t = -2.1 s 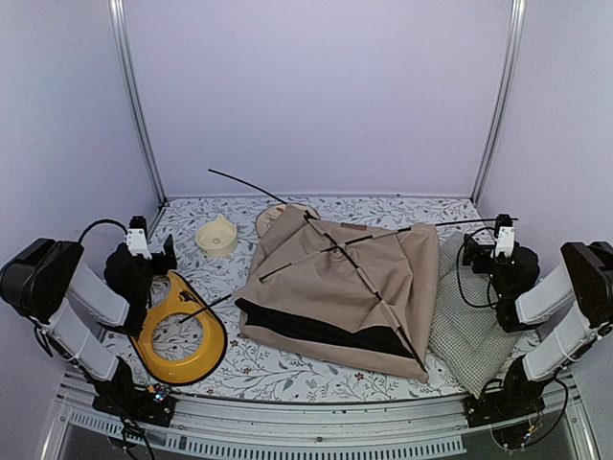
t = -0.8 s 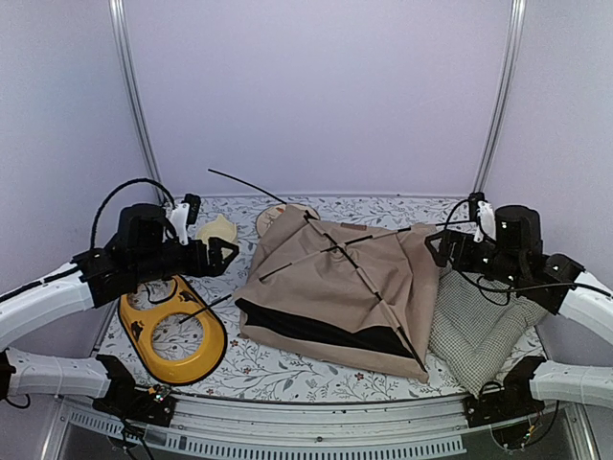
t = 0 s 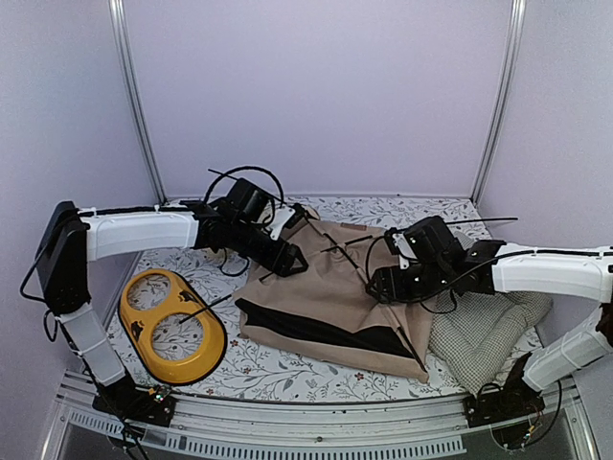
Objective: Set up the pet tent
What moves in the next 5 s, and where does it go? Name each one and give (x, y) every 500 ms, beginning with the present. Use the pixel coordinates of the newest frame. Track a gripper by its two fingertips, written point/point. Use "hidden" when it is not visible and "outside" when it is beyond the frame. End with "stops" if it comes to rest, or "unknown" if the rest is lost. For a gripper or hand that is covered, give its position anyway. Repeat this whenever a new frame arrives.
beige fabric pet tent with black poles: (339, 289) (341, 294) (352, 275) (367, 249) (381, 223) (396, 208) (398, 205) (399, 214) (392, 203) (390, 189) (390, 182)
robot's left gripper: (288, 258)/(306, 268) (299, 279)/(308, 286) (305, 264)/(307, 265) (322, 231)/(324, 231) (335, 222)/(336, 222) (342, 212)/(344, 212) (346, 212)/(348, 212) (332, 214)/(350, 216) (275, 203)/(306, 211) (239, 258)/(265, 268) (273, 261)/(294, 275)
robot's right gripper: (366, 290)/(391, 287) (359, 290)/(373, 286) (364, 251)/(367, 250) (361, 201)/(393, 194) (340, 255)/(363, 249) (306, 307)/(323, 305) (297, 313)/(308, 312) (300, 308)/(300, 308) (298, 277)/(299, 277) (282, 231)/(283, 232) (277, 221)/(278, 221)

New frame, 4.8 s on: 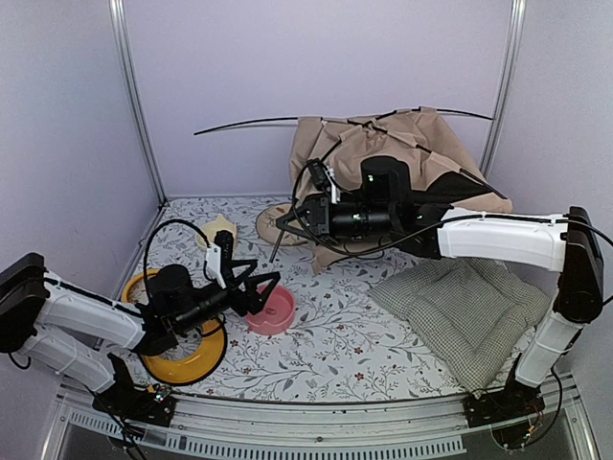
beige fabric pet tent with black poles: (390, 184) (390, 179) (391, 176) (385, 174) (374, 175) (369, 179) (369, 181) (369, 183) stops
robot's left gripper: (258, 263)/(280, 276) (297, 255)/(315, 269) (312, 252)/(324, 260) (321, 260)/(321, 260) (296, 268)/(296, 268) (292, 278)/(292, 278) stops
robot's right gripper: (278, 224)/(279, 224) (276, 214)/(277, 214) (276, 210)/(276, 211) (278, 209)/(279, 209) (291, 218)/(292, 219) (296, 224)/(297, 224) (296, 224)/(297, 224) (294, 227)/(295, 227) (295, 230)/(296, 230) (298, 235)/(299, 235) (299, 236)/(300, 236)

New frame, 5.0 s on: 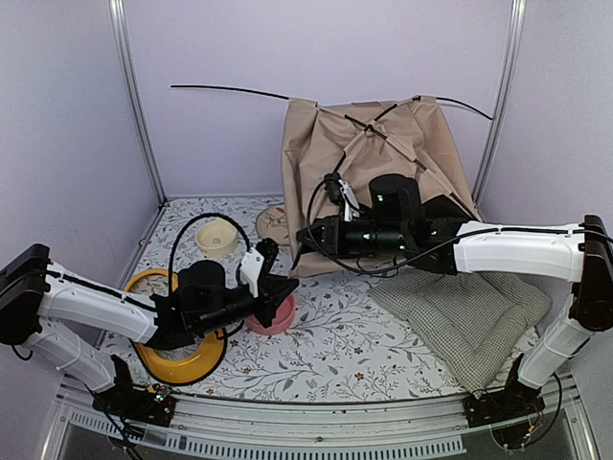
robot's right gripper: (300, 236)/(300, 236) (301, 237)/(302, 237) (302, 239)/(303, 239) (303, 242)/(304, 241) (299, 249)/(300, 249) (302, 253)/(303, 253) (298, 247)/(299, 247) (298, 248)/(300, 248) (299, 248)/(300, 248) (300, 249)/(301, 248) (303, 254)/(304, 254)

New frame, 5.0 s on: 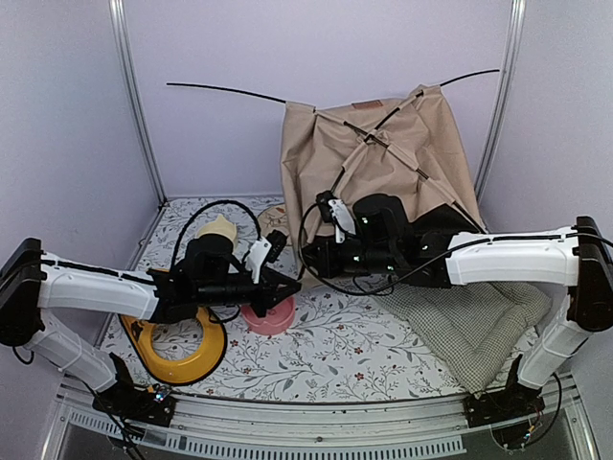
beige fabric pet tent with black poles: (379, 188) (374, 190) (360, 206) (360, 248) (359, 263) (359, 263) (356, 250) (347, 241) (324, 264) (310, 280) (307, 277)
robot's left gripper: (298, 283)/(298, 284) (293, 290)/(293, 290) (294, 260)/(297, 263) (283, 234)/(294, 240) (295, 240)/(308, 245) (326, 246)/(341, 251) (330, 257)/(331, 257) (317, 215)/(318, 215) (295, 236)/(296, 237) (277, 243)/(277, 244) (274, 231)/(274, 232)
robot's right gripper: (303, 254)/(304, 254) (293, 263)/(294, 263) (297, 290)/(298, 290) (289, 291)/(307, 284) (323, 236)/(352, 232) (365, 217)/(391, 220) (367, 220)/(393, 222) (370, 192)/(397, 190) (375, 162)/(400, 149) (372, 210)/(387, 186) (370, 234)/(381, 213)

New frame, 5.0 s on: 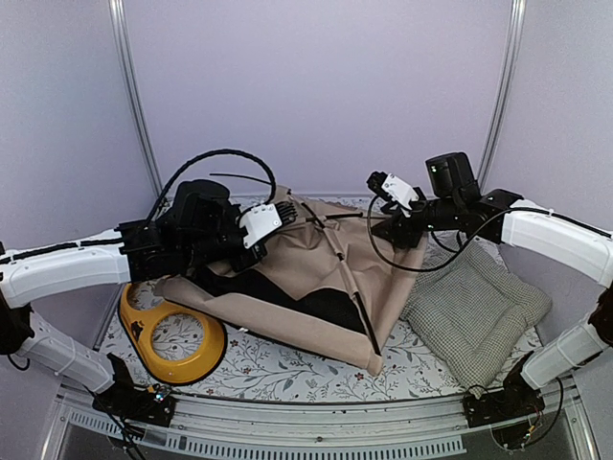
beige fabric pet tent with black poles: (306, 277) (301, 251) (297, 191) (295, 117) (294, 84) (294, 85) (305, 85) (335, 81) (330, 97) (244, 166) (236, 155)
robot's left gripper: (274, 231)/(274, 232) (267, 168)/(285, 192) (243, 64)/(284, 87) (221, 82)/(245, 103) (294, 173)/(324, 193) (311, 133)/(355, 133) (320, 127)/(329, 126) (373, 107)/(373, 107) (344, 138)/(344, 138) (269, 238)/(269, 238) (259, 228)/(259, 228)
robot's right gripper: (370, 232)/(380, 212) (372, 218)/(373, 217) (371, 171)/(372, 170) (374, 109)/(376, 108) (377, 88)/(379, 87) (361, 109)/(363, 108) (357, 112)/(359, 111) (397, 80)/(399, 80) (394, 80)/(395, 80) (292, 177)/(294, 177) (289, 167)/(291, 167)

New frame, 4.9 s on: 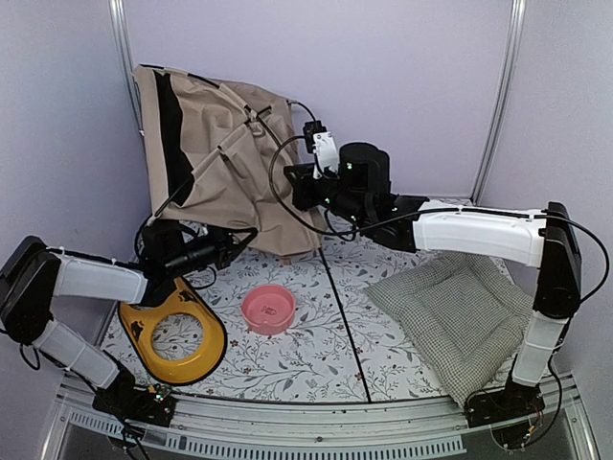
beige fabric pet tent with black poles: (228, 162) (289, 108) (306, 92) (275, 124) (275, 123) (270, 126) (267, 128) (270, 126) (274, 127) (269, 132) (268, 132)
robot's left gripper: (257, 233)/(257, 233) (309, 164)/(309, 164) (325, 157)/(325, 157) (268, 222)/(272, 216) (240, 235)/(251, 228) (278, 213)/(293, 210) (303, 195)/(322, 194) (317, 199)/(325, 199) (322, 206)/(323, 206) (318, 209)/(319, 209) (321, 202)/(322, 202)
robot's right gripper: (287, 170)/(289, 169) (350, 110)/(352, 110) (363, 80)/(365, 80) (312, 139)/(314, 139) (305, 139)/(307, 139) (299, 138)/(301, 137) (293, 142)/(294, 142) (299, 141)/(300, 141) (303, 148)/(315, 146) (332, 212)/(352, 203) (342, 327)/(355, 317)

